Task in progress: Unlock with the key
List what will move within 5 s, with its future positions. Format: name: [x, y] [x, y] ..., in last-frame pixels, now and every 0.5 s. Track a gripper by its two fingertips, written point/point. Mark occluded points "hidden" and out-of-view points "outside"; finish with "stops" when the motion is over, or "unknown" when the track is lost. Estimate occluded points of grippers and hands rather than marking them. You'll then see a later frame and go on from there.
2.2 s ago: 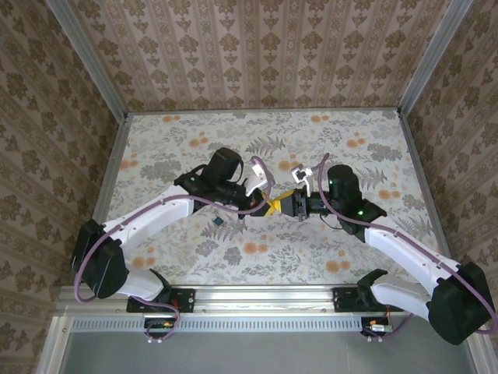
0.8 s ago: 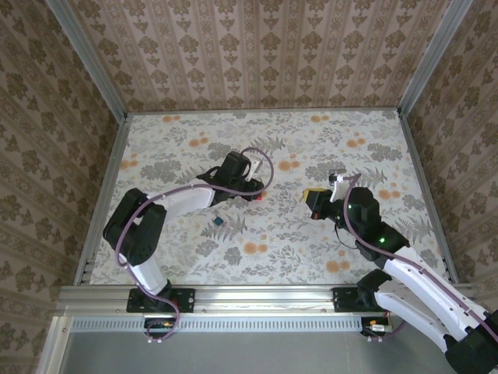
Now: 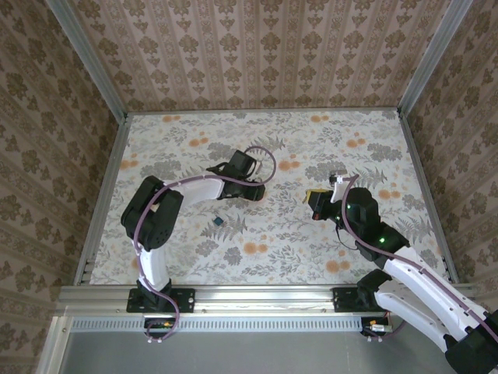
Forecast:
red padlock: hidden hidden hidden [275, 199] [275, 199] [275, 199] [275, 201] [274, 210] [271, 221] [269, 226] [270, 227]
small key: [304, 201] [308, 201] [312, 202] [315, 203] stops
robot's left gripper: [248, 189]/[260, 192] [261, 199]/[272, 202] [277, 195]/[287, 198] [280, 178]/[290, 182] [277, 181]/[286, 186] [275, 180]/[283, 184] [284, 188]/[291, 192] [272, 197]/[279, 201] [270, 215]/[278, 220] [263, 221]/[270, 226] [260, 231]/[269, 236]
robot's right gripper: [309, 192]/[310, 192] [312, 192]/[313, 192] [317, 193]/[317, 193] [319, 193]/[320, 193] stops

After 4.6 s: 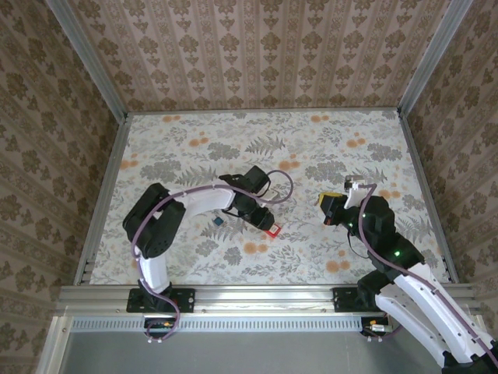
robot's left gripper: [261, 222]/[269, 227] [262, 234]/[270, 239] [277, 235]/[284, 240] [285, 206]/[294, 210] [281, 200]/[289, 204] [274, 218]/[282, 222] [261, 222]/[274, 229] [265, 228]/[274, 245] [270, 227]/[278, 244] [263, 220]/[274, 233] [257, 218]/[269, 232]

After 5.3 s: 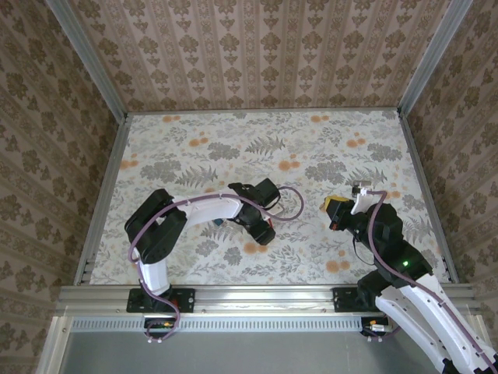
red padlock: [263, 223] [264, 225] [263, 229] [262, 225] [261, 221] [260, 217] [259, 201] [260, 196] stops
small key: [321, 207] [321, 207] [323, 206] [322, 207] [321, 207] [320, 207] [296, 192] [274, 188] [270, 188] stops
robot's left gripper: [254, 225]/[266, 239] [253, 227]/[266, 241] [258, 220]/[270, 234] [257, 224]/[268, 236] [261, 226]/[268, 234] [255, 211]/[262, 218] [254, 196]/[262, 206] [257, 192]/[266, 202] stops
robot's right gripper: [328, 198]/[328, 198] [328, 198]/[329, 198] [329, 198]/[330, 198] [329, 199]/[330, 199] [330, 199]/[330, 199] [327, 199]/[327, 199] [303, 182]/[303, 182] [277, 180]/[277, 180] [275, 180]/[275, 180] stops

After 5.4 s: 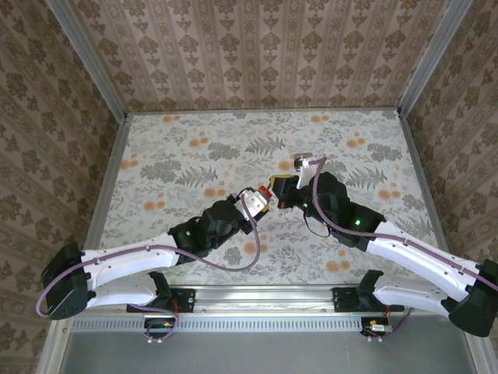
red padlock: [260, 196] [260, 196] [259, 196] [259, 196] [259, 196] [259, 196] [259, 196] [257, 198] [253, 200] [250, 200] [248, 201]
small key: [268, 187] [268, 187] [268, 187] [268, 187] [268, 187] [268, 188] [266, 188] [264, 189] [261, 190] [258, 191] [256, 192]
robot's left gripper: [257, 193]/[265, 202] [256, 193]/[264, 201] [256, 192]/[264, 200] [255, 193]/[263, 201] [256, 193]/[264, 202] [256, 193]/[264, 201] [256, 193]/[264, 202] [253, 194]/[261, 203] [251, 196]/[259, 205] [249, 197]/[256, 205] [245, 199]/[253, 207]
robot's right gripper: [273, 178]/[274, 178] [273, 179]/[274, 179] [274, 179]/[275, 179] [273, 179]/[274, 179] [274, 179]/[274, 179] [274, 179]/[275, 179] [272, 180]/[272, 180] [268, 182]/[269, 182] [268, 185]/[269, 185] [262, 186]/[263, 186] [261, 188]/[261, 188]

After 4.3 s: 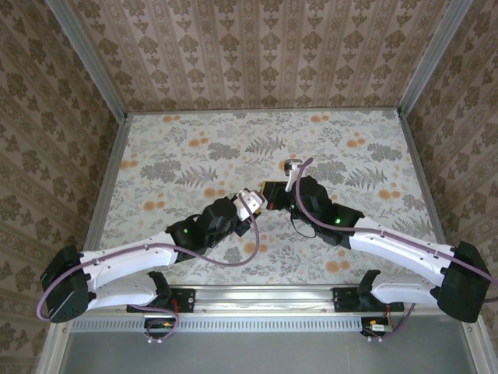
robot's left gripper: [249, 197]/[257, 205] [246, 200]/[253, 208] [245, 198]/[252, 206] [240, 202]/[247, 210] [238, 201]/[246, 209] [237, 204]/[244, 212] [239, 203]/[246, 211] [245, 201]/[251, 209] [243, 199]/[250, 208] [239, 203]/[246, 211] [243, 199]/[250, 207]
robot's right gripper: [264, 185]/[264, 185] [260, 189]/[261, 189] [259, 188]/[260, 188] [253, 191]/[254, 191] [252, 190]/[252, 190] [250, 193]/[250, 193] [251, 192]/[251, 192] [257, 190]/[258, 190] [255, 189]/[256, 189] [251, 191]/[251, 191] [255, 188]/[255, 188]

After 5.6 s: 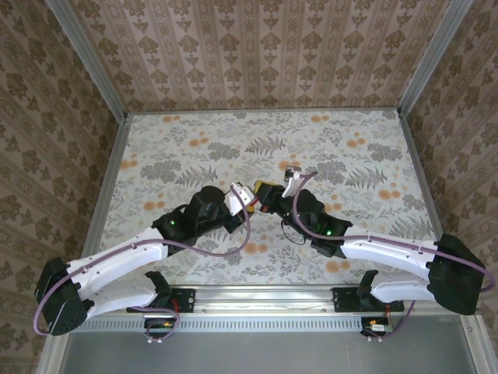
red padlock: [246, 197] [250, 191] [252, 189] [253, 189] [259, 184] [259, 184] [259, 183] [256, 184] stops
small key: [255, 189] [258, 183] [261, 181] [263, 179] [268, 173] [268, 172] [267, 171] [265, 174] [262, 179] stops
robot's left gripper: [244, 196]/[251, 204] [250, 190]/[257, 199] [249, 187]/[256, 196] [251, 187]/[258, 196] [259, 181]/[266, 189] [259, 182]/[267, 190] [259, 182]/[267, 190] [257, 183]/[265, 191] [252, 187]/[260, 195] [251, 187]/[258, 196] [246, 180]/[254, 188]
robot's right gripper: [257, 186]/[257, 186] [261, 182]/[263, 181] [258, 183]/[258, 183] [258, 188]/[263, 187] [278, 189]/[286, 188] [271, 173]/[281, 171] [267, 173]/[269, 173] [266, 175]/[266, 175] [261, 183]/[261, 183] [262, 186]/[262, 186] [260, 182]/[260, 182]

